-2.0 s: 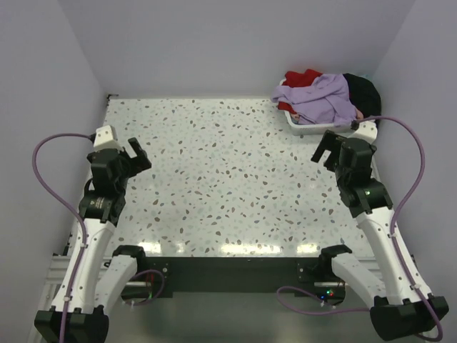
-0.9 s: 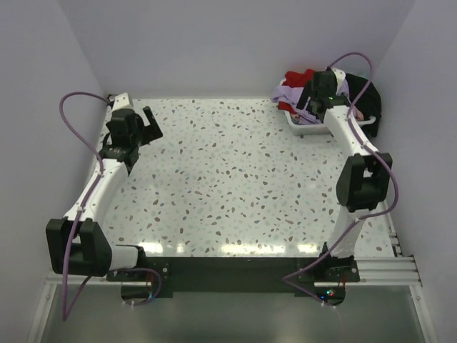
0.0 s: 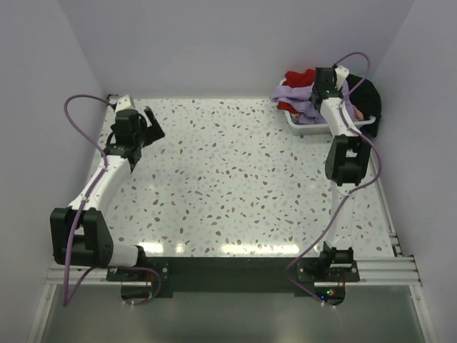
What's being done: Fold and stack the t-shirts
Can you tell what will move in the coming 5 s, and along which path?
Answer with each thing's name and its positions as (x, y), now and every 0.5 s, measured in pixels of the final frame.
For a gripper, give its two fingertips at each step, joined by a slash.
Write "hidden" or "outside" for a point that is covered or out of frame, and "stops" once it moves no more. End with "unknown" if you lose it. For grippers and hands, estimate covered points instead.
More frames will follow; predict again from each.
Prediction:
purple t-shirt: (321, 100) (319, 102) (316, 92) (291, 88) (260, 136) (234, 176) (238, 175) (240, 175) (241, 176) (243, 171) (274, 144)
robot's left gripper: (139, 138)/(160, 128) (140, 141)/(161, 131) (139, 141)/(160, 132) (134, 144)/(157, 137) (127, 157)/(150, 150) (174, 184)/(191, 181) (220, 200)/(236, 201) (240, 199)/(252, 200) (244, 198)/(245, 198) (208, 154)/(208, 154) (136, 89)/(136, 89)
robot's right gripper: (319, 99)/(327, 104) (326, 97)/(327, 98) (328, 71)/(330, 72) (293, 56)/(295, 56) (245, 89)/(270, 92) (263, 185)/(288, 186) (280, 185)/(300, 193) (289, 177)/(305, 184) (290, 171)/(296, 174) (299, 152)/(299, 152) (341, 78)/(341, 78)

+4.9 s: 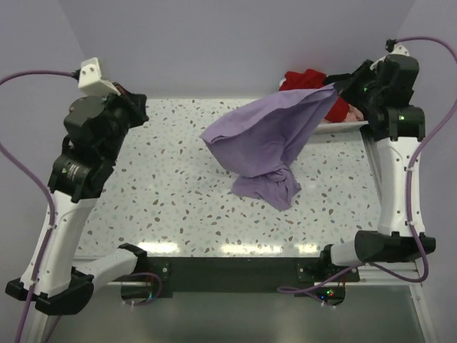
purple t-shirt: (267, 141) (319, 162) (299, 168) (271, 180) (266, 184) (266, 184) (266, 184) (266, 184) (273, 171) (270, 139) (270, 148)
robot's left gripper: (144, 95)/(144, 95) (156, 104)/(156, 104) (194, 136)/(201, 136) (179, 165)/(186, 163) (186, 185)/(193, 183) (189, 188)/(196, 186) (189, 183)/(196, 180) (193, 181)/(195, 180) (188, 162)/(188, 162) (161, 118)/(161, 118) (146, 129)/(146, 129)
robot's right gripper: (336, 85)/(337, 85) (333, 87)/(333, 87) (253, 116)/(253, 116) (219, 153)/(240, 155) (269, 179)/(288, 186) (276, 182)/(295, 190) (280, 187)/(299, 196) (284, 191)/(303, 200) (298, 186)/(298, 186) (321, 116)/(321, 116) (311, 94)/(315, 95)

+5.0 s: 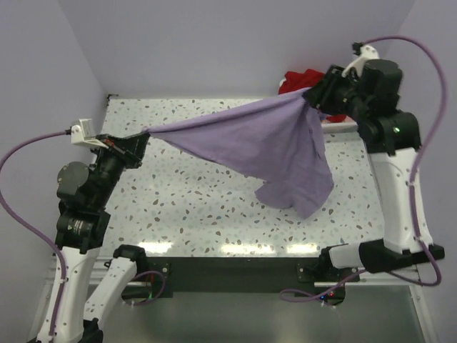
purple t-shirt: (270, 149) (248, 189) (243, 197) (243, 197) (233, 178) (233, 174) (233, 174) (233, 174) (226, 171) stops
robot's left gripper: (147, 132)/(147, 132) (160, 173)/(160, 173) (164, 172)/(164, 172) (163, 174)/(163, 174) (151, 165)/(151, 165) (144, 167)/(144, 167) (144, 170)/(144, 170) (147, 172)/(147, 172) (141, 157)/(141, 157) (139, 162)/(139, 162) (137, 169)/(137, 169)
robot's right gripper: (303, 94)/(311, 96) (267, 161)/(289, 164) (274, 199)/(293, 202) (277, 203)/(277, 203) (268, 150)/(268, 150) (253, 149)/(271, 152) (279, 190)/(295, 195) (283, 191)/(284, 191) (291, 132)/(300, 134) (286, 187)/(300, 190) (277, 155)/(289, 160)

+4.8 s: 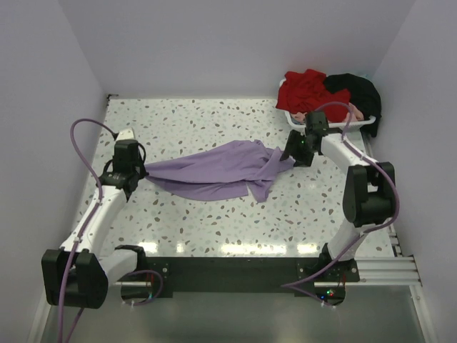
purple t-shirt: (225, 171) (225, 171) (223, 164) (219, 144) (214, 124) (209, 121) (214, 142) (227, 126) (232, 105) (230, 152) (221, 180)
robot's left gripper: (137, 169)/(137, 169) (138, 170)/(138, 170) (142, 171)/(142, 171) (145, 159)/(145, 159) (125, 77)/(125, 77) (49, 51)/(49, 51) (109, 59)/(109, 59) (124, 72)/(124, 72) (61, 79)/(61, 79) (69, 92)/(69, 92) (123, 136)/(142, 127)
robot's right gripper: (281, 160)/(293, 166) (274, 149)/(283, 154) (275, 153)/(276, 153) (279, 131)/(279, 131) (306, 67)/(306, 67) (379, 27)/(379, 27) (321, 24)/(321, 24) (304, 40)/(304, 40) (372, 12)/(372, 12) outside (240, 100)/(261, 103)

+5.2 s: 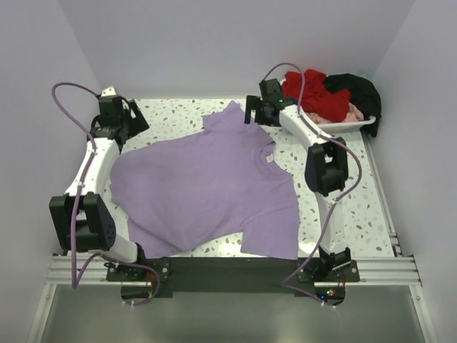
purple t-shirt: (210, 186) (210, 186) (207, 184) (204, 180) (208, 171) (210, 167) stops
robot's left gripper: (125, 134)/(145, 124) (130, 179)/(151, 168) (132, 188)/(152, 178) (135, 171)/(155, 162) (145, 143)/(164, 138) (145, 140)/(164, 134) (121, 163)/(139, 154) (116, 197)/(127, 189) (110, 204)/(118, 196) (109, 206)/(115, 200) (113, 201)/(113, 201)
robot's right gripper: (247, 122)/(268, 123) (244, 130)/(264, 131) (242, 153)/(261, 153) (251, 143)/(270, 145) (254, 139)/(273, 141) (254, 138)/(273, 141) (255, 137)/(275, 140) (259, 137)/(279, 140) (260, 140)/(281, 143) (261, 142)/(281, 146) (262, 145)/(282, 149)

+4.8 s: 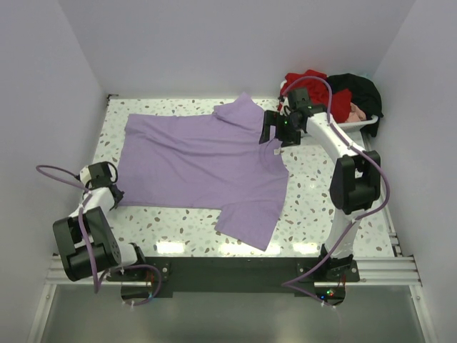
robot's left gripper: (112, 203)/(114, 201) (116, 198)/(116, 198) (115, 191)/(115, 191) (116, 192)/(116, 192) (117, 192)/(117, 192) (117, 192)/(117, 192) (116, 193)/(116, 193) (113, 188)/(113, 188) (116, 192)/(116, 192) (117, 189)/(117, 189) (120, 178)/(120, 178)
robot's right gripper: (261, 143)/(281, 146) (263, 168)/(285, 170) (265, 225)/(281, 225) (261, 243)/(271, 243) (261, 245)/(267, 245) (261, 248)/(269, 248) (263, 250)/(264, 250) (271, 251)/(271, 251) (276, 252)/(276, 252) (255, 229)/(255, 229) (249, 178)/(249, 178)

